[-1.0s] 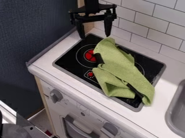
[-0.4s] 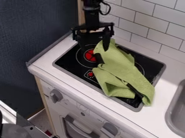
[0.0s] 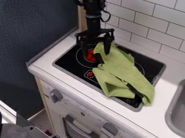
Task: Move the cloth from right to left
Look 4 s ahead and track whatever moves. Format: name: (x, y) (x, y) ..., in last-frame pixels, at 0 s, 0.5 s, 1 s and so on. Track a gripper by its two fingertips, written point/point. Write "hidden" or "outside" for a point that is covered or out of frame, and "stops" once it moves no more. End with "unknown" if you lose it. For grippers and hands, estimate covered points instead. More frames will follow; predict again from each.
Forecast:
green cloth: (121, 73) (121, 73) (120, 73) (118, 73) (95, 69) (67, 63) (61, 61) stops
black robot gripper: (86, 56)/(107, 54) (89, 61)/(106, 61) (94, 64)/(99, 64) (94, 54)/(98, 54) (70, 49)/(74, 48) (39, 45)/(44, 44) (32, 49)/(40, 47) (32, 43)/(54, 38) (63, 34)/(86, 29)

